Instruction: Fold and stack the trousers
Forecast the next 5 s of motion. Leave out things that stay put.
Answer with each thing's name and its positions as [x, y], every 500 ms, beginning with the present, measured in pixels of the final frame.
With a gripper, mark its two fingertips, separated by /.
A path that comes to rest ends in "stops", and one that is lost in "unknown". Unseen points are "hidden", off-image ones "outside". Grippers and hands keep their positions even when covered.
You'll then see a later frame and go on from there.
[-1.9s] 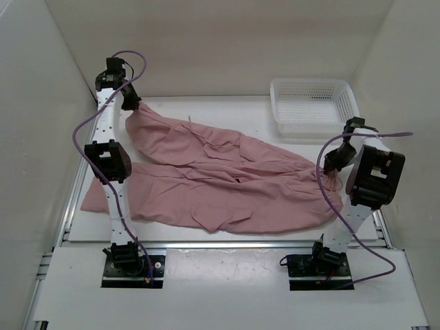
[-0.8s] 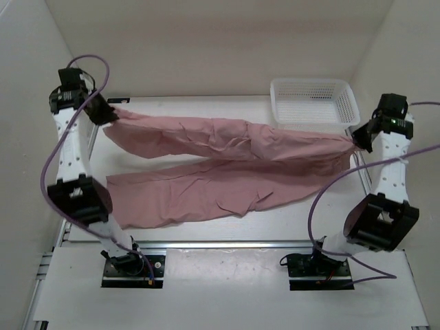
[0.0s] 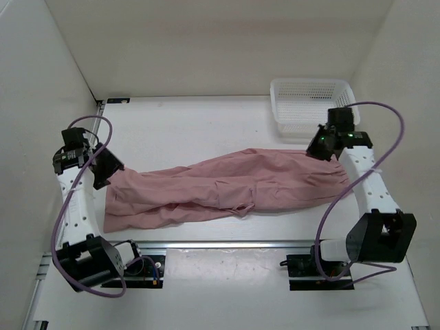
pink trousers: [235, 188] [235, 188] [235, 188] [226, 185] [217, 182] [215, 181] [215, 167] [216, 173] [228, 175] [228, 171] [226, 176]
robot's left gripper: [110, 181]/[123, 169] [121, 192]/[138, 176] [130, 199]/[143, 184] [131, 179]/[131, 179] [121, 156]/[121, 156] [121, 157]/[121, 157] [114, 130]/[114, 130] [111, 143]/[111, 143] [107, 140]/[107, 140] [116, 132]/[116, 132] [120, 135]/[120, 135]
robot's right gripper: [307, 154]/[307, 154] [274, 186]/[292, 192] [313, 190]/[326, 206] [321, 193]/[321, 193] [324, 175]/[335, 191] [322, 193]/[322, 193] [346, 132]/[346, 132] [341, 136]/[341, 136] [362, 146]/[362, 146] [352, 142]/[352, 142] [346, 144]/[346, 144]

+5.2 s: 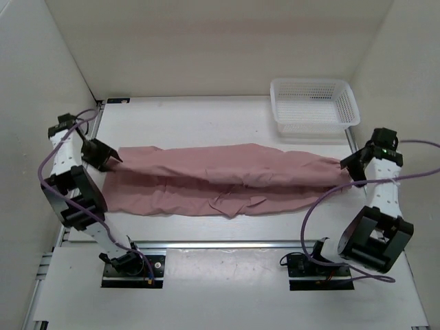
robot's left gripper: [114, 171]/[121, 161] [105, 173]/[107, 170] [116, 195]/[126, 181] [117, 198]/[122, 192] [109, 198]/[120, 184] [119, 186]/[119, 186] [110, 174]/[110, 174] [115, 187]/[115, 187] [116, 187]/[116, 187] [112, 190]/[112, 190] [98, 199]/[115, 181]
robot's right gripper: [343, 168]/[353, 182] [339, 158]/[342, 162] [316, 182]/[328, 195] [313, 180]/[325, 192] [312, 179]/[324, 191] [312, 179]/[324, 191] [313, 178]/[325, 191] [323, 187]/[332, 201] [327, 188]/[333, 197] [338, 180]/[338, 180] [329, 169]/[343, 189]

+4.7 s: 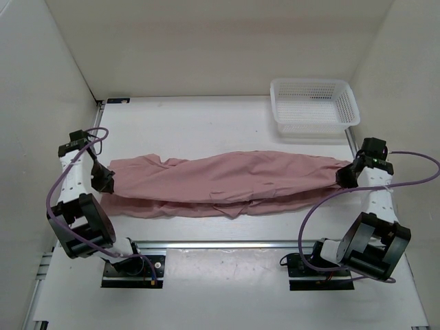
pink trousers: [224, 184] [225, 185] [225, 185] [225, 185] [225, 185] [225, 185] [225, 185] [223, 178] [222, 174] stops
robot's left gripper: [111, 192]/[111, 192] [95, 194]/[111, 175] [109, 201]/[122, 182] [102, 208]/[111, 190] [96, 211]/[107, 192] [99, 204]/[112, 187] [130, 176]/[130, 176] [144, 176]/[144, 176] [133, 148]/[147, 138] [105, 185]/[117, 171] [111, 185]/[119, 175]
robot's right gripper: [339, 182]/[339, 182] [313, 154]/[330, 171] [304, 154]/[325, 168] [305, 157]/[327, 171] [305, 157]/[326, 171] [304, 157]/[325, 171] [300, 161]/[320, 174] [302, 160]/[323, 173] [308, 161]/[329, 175] stops

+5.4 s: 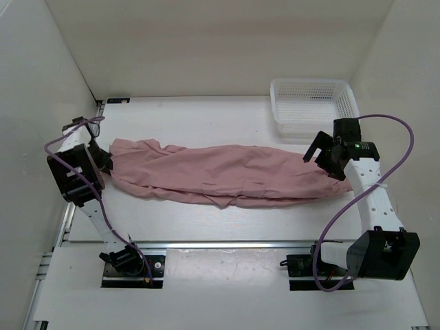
pink trousers: [221, 175] [235, 173] [247, 175] [247, 175] [247, 175] [248, 176] [249, 176] [252, 177] [251, 176] [249, 175] [244, 174]
robot's left gripper: [112, 174]/[112, 174] [167, 134]/[167, 134] [211, 174]/[233, 177] [210, 180]/[230, 185] [218, 187]/[222, 188] [219, 170]/[219, 170] [227, 162]/[227, 162] [243, 169]/[248, 170] [210, 150]/[230, 148] [168, 176]/[187, 169] [181, 180]/[181, 180]
robot's right gripper: [307, 161]/[328, 174] [307, 161]/[328, 174] [308, 165]/[329, 178] [307, 168]/[329, 181] stops

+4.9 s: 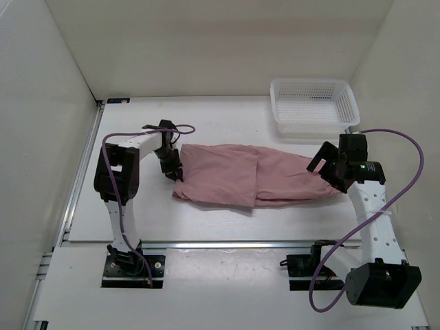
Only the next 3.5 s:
pink trousers: [248, 175] [228, 169] [213, 159] [237, 170] [239, 169] [237, 169] [230, 170] [228, 171]
robot's left gripper: [180, 182]/[182, 181] [162, 146]/[162, 146] [200, 121]/[200, 121] [267, 165]/[282, 165] [198, 137]/[208, 134] [196, 178]/[196, 178] [184, 187]/[184, 187] [198, 165]/[198, 165]
robot's right gripper: [310, 169]/[332, 183] [309, 170]/[330, 183] [308, 170]/[329, 183] [308, 169]/[330, 183] [293, 175]/[309, 185] [278, 188]/[281, 189] [267, 169]/[271, 171] [251, 162]/[258, 163]

